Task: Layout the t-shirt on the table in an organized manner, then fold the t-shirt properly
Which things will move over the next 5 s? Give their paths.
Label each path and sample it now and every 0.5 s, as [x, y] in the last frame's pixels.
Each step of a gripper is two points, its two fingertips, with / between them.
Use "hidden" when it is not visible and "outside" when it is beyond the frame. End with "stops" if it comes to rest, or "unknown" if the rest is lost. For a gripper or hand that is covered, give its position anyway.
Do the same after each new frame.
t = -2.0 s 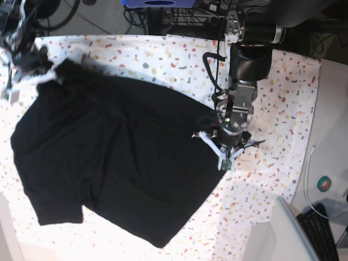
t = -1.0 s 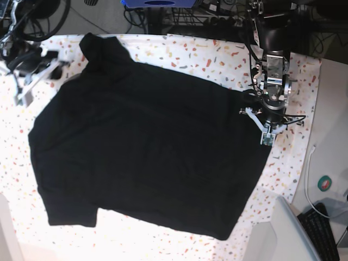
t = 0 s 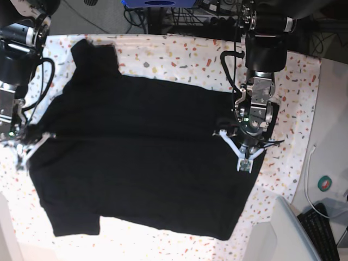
black t-shirt: [143, 151] [143, 151] [143, 151] [143, 151] [142, 155] [131, 173] [114, 203] [106, 235] [120, 166] [123, 159] [129, 156]
robot's left gripper: [245, 157]/[244, 157] [304, 111]/[279, 126] [277, 114]/[256, 125] [262, 125]/[262, 126] [269, 131]/[268, 131] [274, 187]/[273, 187] outside outside [243, 147]/[242, 148] [247, 133]/[246, 133] [255, 127]/[254, 127]
robot's right gripper: [35, 146]/[34, 146] [43, 133]/[24, 132] [61, 99]/[42, 95] [79, 72]/[61, 68] [84, 71]/[73, 69] [27, 132]/[26, 132] outside outside [20, 110]/[19, 109] [39, 89]/[25, 86] [29, 111]/[28, 111]

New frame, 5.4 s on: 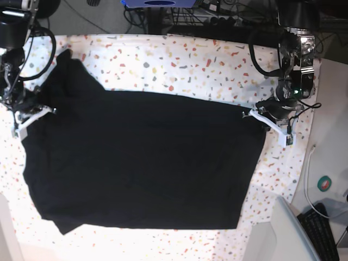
black t-shirt: [134, 154] [135, 153] [139, 152] [139, 152] [141, 146] [149, 151] [153, 155] [151, 160] [151, 161] [151, 161] [155, 157]
robot's left gripper: [263, 130]/[263, 130] [270, 130]/[269, 130] [269, 133]/[268, 133] [269, 129]/[268, 129] [270, 124]/[269, 124] [285, 119]/[284, 119] [279, 131]/[278, 131] [275, 126]/[275, 127] [271, 133]/[271, 133] [270, 138]/[269, 138] [278, 123]/[277, 124]
robot's right gripper: [45, 116]/[45, 116] [34, 113]/[34, 113] [57, 75]/[41, 73] [66, 72]/[52, 70] [56, 60]/[56, 60] [50, 84]/[49, 84] [46, 137]/[45, 137] [54, 152]/[54, 152] [64, 156]/[64, 156] [67, 165]/[67, 165] [67, 160]/[67, 160]

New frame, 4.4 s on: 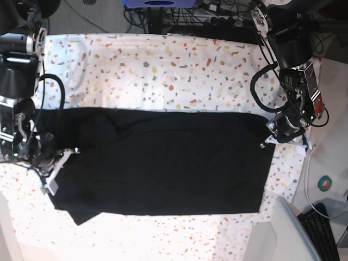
black t-shirt: [151, 162] [154, 158] [157, 154] [154, 141] [153, 136] [153, 135] [153, 135] [153, 135] [141, 146] [135, 151] [135, 152]
robot's left gripper: [270, 137]/[270, 138] [275, 135]/[274, 135] [285, 105]/[284, 105] [284, 106]/[284, 106] [295, 89]/[278, 99] [332, 70]/[315, 87] [310, 114]/[310, 114] [251, 130]/[251, 130] [220, 163]/[220, 163] [244, 175]/[244, 175] [285, 114]/[261, 131]
robot's right gripper: [68, 164]/[68, 164] [68, 161]/[68, 161] [33, 127]/[33, 127] [49, 72]/[49, 72] [56, 56]/[39, 61] [24, 86]/[10, 88] [24, 123]/[23, 123] [46, 115]/[46, 115] [27, 137]/[27, 137] [9, 157]/[8, 157] [23, 117]/[2, 110]

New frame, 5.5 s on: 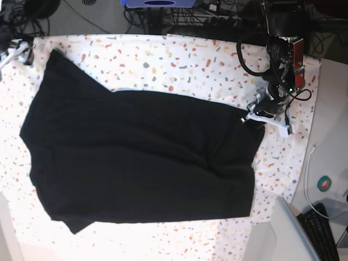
black t-shirt: [134, 152] [135, 151] [136, 150] [140, 145] [143, 143] [145, 154] [145, 157] [145, 158] [144, 160] stops
robot's left gripper: [257, 122]/[253, 125] [257, 121]/[256, 121] [262, 119]/[261, 119] [267, 105]/[267, 105] [266, 101]/[266, 102] [259, 129]/[259, 129] [257, 138]/[256, 139] [258, 143]/[258, 143] [263, 148]/[263, 149] [264, 146]/[264, 146] [269, 142]/[258, 159]
robot's right gripper: [28, 67]/[9, 64] [49, 65]/[33, 64] [56, 64]/[41, 63] [40, 56]/[39, 56] [37, 85]/[36, 85] [41, 133]/[40, 133] [45, 149]/[45, 150] [55, 164]/[55, 164] [52, 167]/[52, 167] [50, 166]/[49, 166] [49, 160]/[37, 161]

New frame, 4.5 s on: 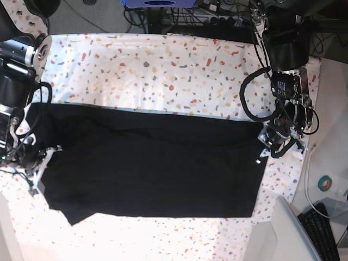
black t-shirt: [144, 162] [144, 162] [144, 162] [144, 162] [144, 162] [144, 156] [143, 140] [149, 126] [153, 118] stops
robot's left gripper: [264, 146]/[264, 146] [269, 142]/[258, 159] [290, 128]/[276, 151] [283, 113]/[269, 134] [274, 124]/[259, 144] [262, 134]/[258, 140] [263, 110]/[263, 111] [272, 83]/[271, 84] [272, 81]/[271, 82] [316, 81]/[301, 98] [258, 104]/[258, 104]
robot's right gripper: [50, 166]/[49, 166] [49, 160]/[37, 161] [19, 120]/[6, 116] [57, 107]/[46, 98] [47, 119]/[40, 108] [39, 112]/[38, 110] [22, 88]/[22, 88] [12, 64]/[12, 64] [16, 62]/[16, 62] [37, 82]/[37, 82] [47, 82]/[46, 82]

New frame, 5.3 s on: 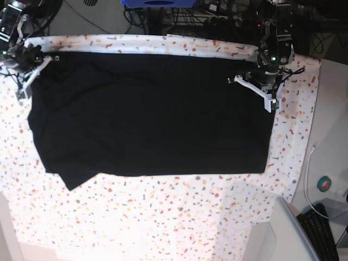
robot's left gripper: [252, 94]/[252, 94] [276, 129]/[276, 129] [290, 124]/[290, 124] [293, 116]/[293, 116] [293, 116]/[293, 116] [292, 117]/[292, 117] [295, 115]/[295, 115] [294, 108]/[294, 108] stops
robot's right gripper: [41, 75]/[40, 75] [23, 116]/[23, 116] [43, 163]/[26, 163] [41, 145]/[31, 143] [21, 145]/[20, 145] [49, 93]/[49, 93] [49, 156]/[34, 157] [36, 168]/[24, 163] [48, 158]/[35, 154] [49, 166]/[36, 162] [47, 163]/[46, 163]

